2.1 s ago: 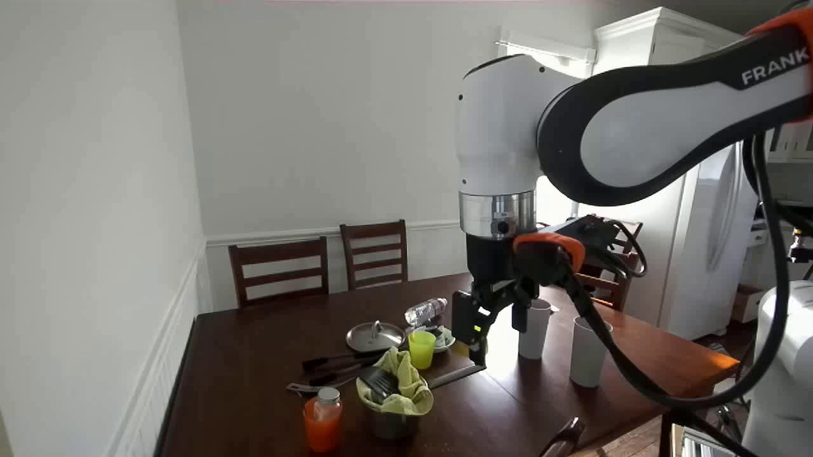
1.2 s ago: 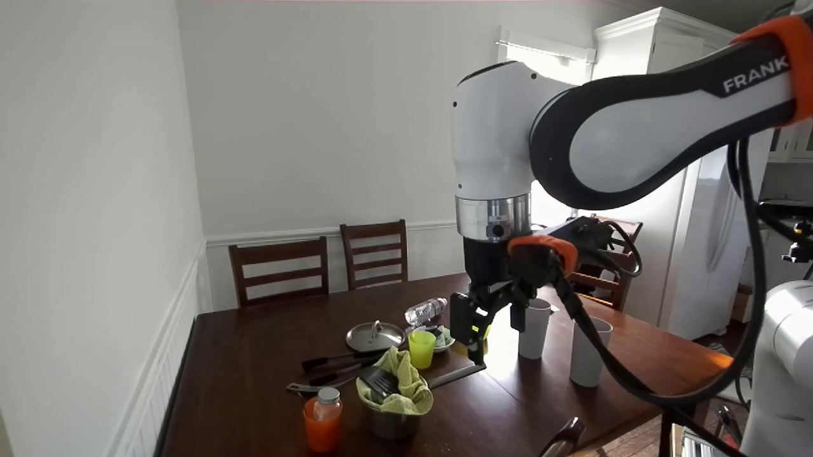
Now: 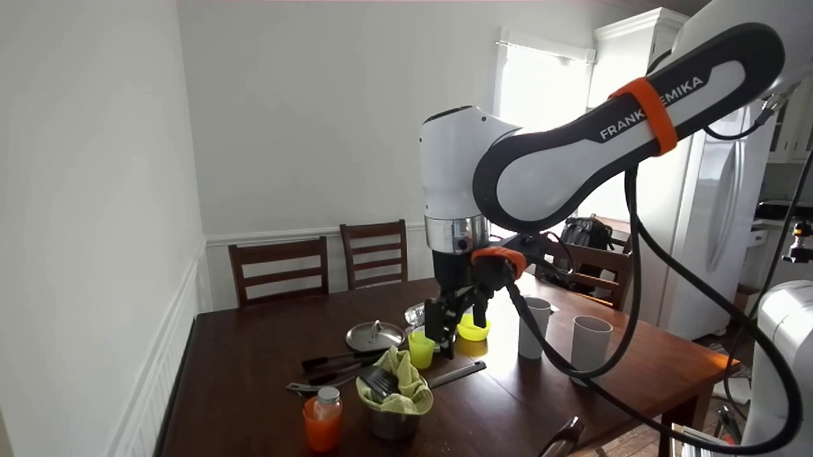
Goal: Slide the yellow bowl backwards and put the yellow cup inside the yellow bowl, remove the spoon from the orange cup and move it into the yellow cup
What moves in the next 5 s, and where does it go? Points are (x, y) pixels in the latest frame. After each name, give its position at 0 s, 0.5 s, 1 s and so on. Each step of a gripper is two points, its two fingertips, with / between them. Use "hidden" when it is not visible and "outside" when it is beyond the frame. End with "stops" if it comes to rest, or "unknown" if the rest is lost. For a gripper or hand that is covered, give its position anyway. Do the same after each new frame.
gripper: (478, 324)/(447, 352) (509, 325)/(482, 344) (538, 309)/(509, 323) (539, 309)/(508, 323) (547, 285)/(517, 291) (526, 280)/(494, 278) (507, 296)/(477, 290) (506, 306)/(476, 298) (507, 313)/(478, 304) (504, 322)/(478, 310) (500, 326)/(476, 314)

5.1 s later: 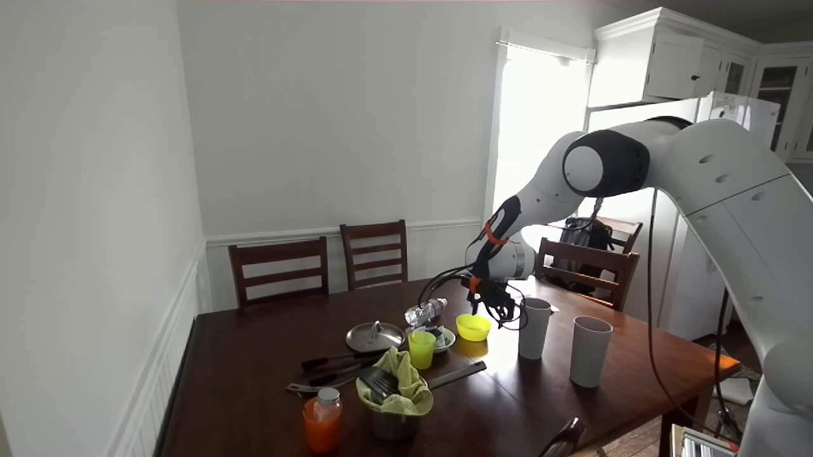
yellow bowl: (473, 328) (473, 328) (471, 330) (474, 337) (477, 345) (479, 353) (480, 361) stops
gripper: (499, 327)/(475, 314) (494, 334)/(477, 325) (489, 338)/(484, 335) (492, 338)/(491, 338) (498, 348)/(497, 348) (498, 357)/(496, 357) (509, 355)/(492, 358) (505, 323)/(476, 325) (480, 311)/(451, 309) (462, 326)/(434, 324) (451, 339)/(423, 337)

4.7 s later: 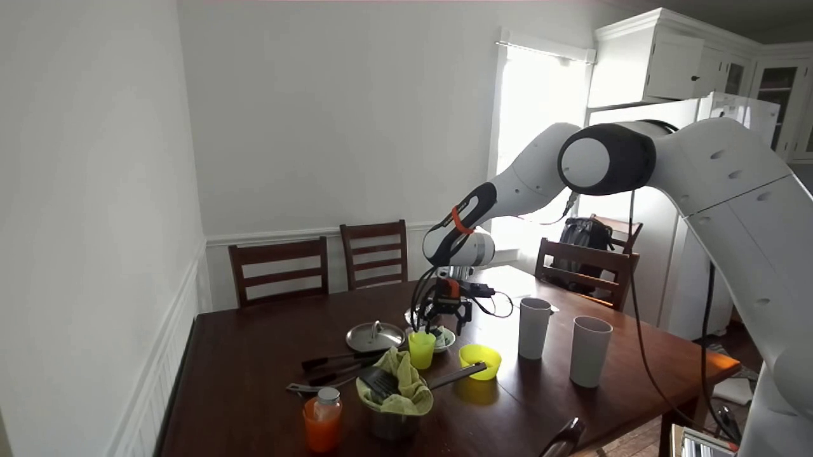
yellow cup: (422, 349) (422, 349) (422, 344) (423, 339) (445, 331) (474, 334) (483, 343) (479, 353) stops
gripper: (457, 333)/(429, 332) (445, 342)/(423, 341) (438, 343)/(432, 342) (437, 336)/(435, 336) (459, 326)/(458, 326) (489, 327)/(488, 327) (497, 337)/(496, 337) (494, 348)/(491, 347) (497, 333)/(478, 331) (487, 310)/(457, 310) (450, 313)/(422, 318)

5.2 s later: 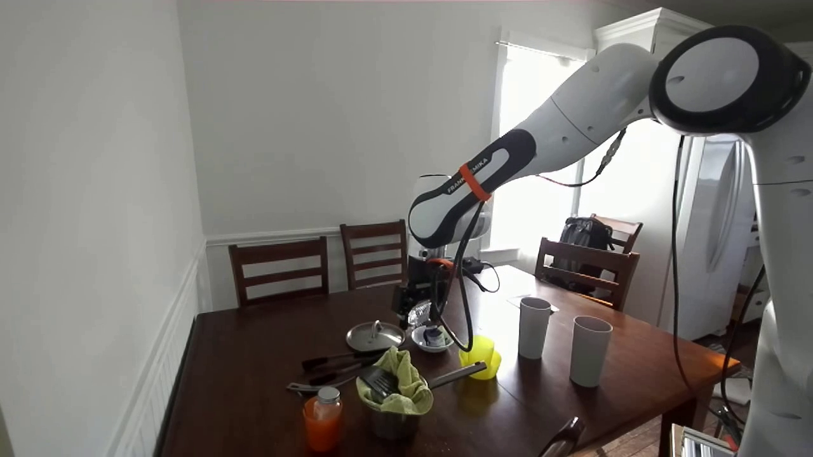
gripper: (432, 318)/(405, 327) (422, 322)/(396, 332) (396, 325)/(370, 337) (350, 341)/(319, 355) (335, 354)/(302, 368) (321, 374)/(284, 391) (307, 390)/(273, 406) (300, 399)/(287, 405) (303, 393)/(291, 399) (316, 389)/(283, 406) (309, 398)/(292, 407)

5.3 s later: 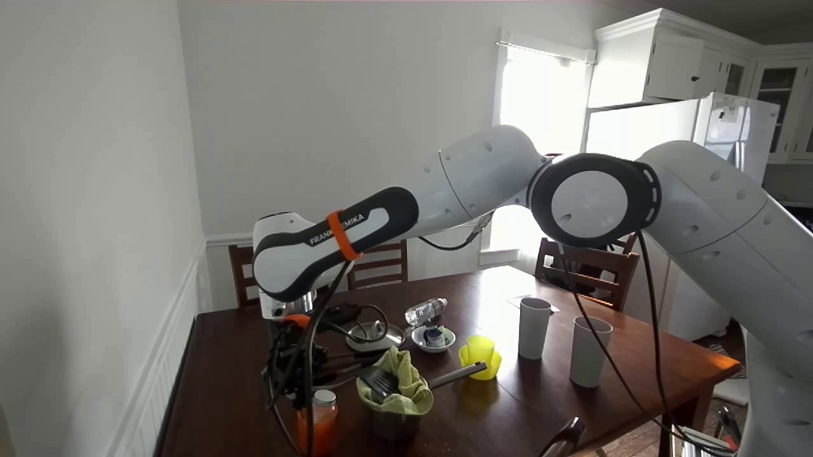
yellow bowl: (480, 362) (480, 362) (480, 362) (480, 362) (480, 362) (480, 362) (329, 368) (480, 362) stops
yellow cup: (480, 354) (480, 354) (480, 354) (480, 354) (480, 354) (480, 354) (330, 360) (480, 354) stops
metal spoon: (305, 410) (305, 410) (305, 410) (303, 408) (300, 404) (296, 400) (114, 388) (294, 352) (314, 322) (342, 316) (367, 311)
orange cup: (318, 427) (317, 427) (317, 427) (315, 427) (312, 429) (309, 430) (136, 439) (309, 430) stops
small white-capped bottle: (323, 419) (323, 419) (323, 419) (320, 420) (317, 421) (313, 423) (142, 430) (313, 423) stops
gripper: (303, 402)/(298, 404) (303, 398)/(302, 399) (304, 392)/(303, 393) (302, 392)/(301, 393) (297, 383)/(296, 384) (294, 373)/(293, 374) (287, 360)/(286, 361) (291, 332)/(289, 332) (319, 298)/(318, 299) (361, 290)/(359, 291) (368, 293)/(366, 293)

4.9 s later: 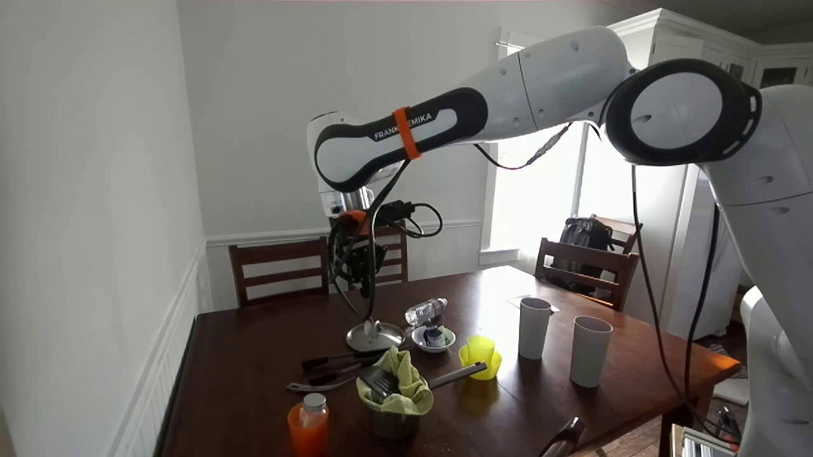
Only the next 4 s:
metal spoon: (367, 311) (388, 308) (430, 307) (457, 308) (472, 310) (488, 312) (489, 316) (480, 333) (481, 344)
gripper: (368, 292)/(367, 293) (381, 291)/(379, 292) (434, 288)/(433, 288) (471, 296)/(470, 296) (477, 297)/(476, 297) (490, 299)/(489, 299) (492, 304)/(491, 304) (483, 324)/(482, 325) (484, 335)/(483, 335)

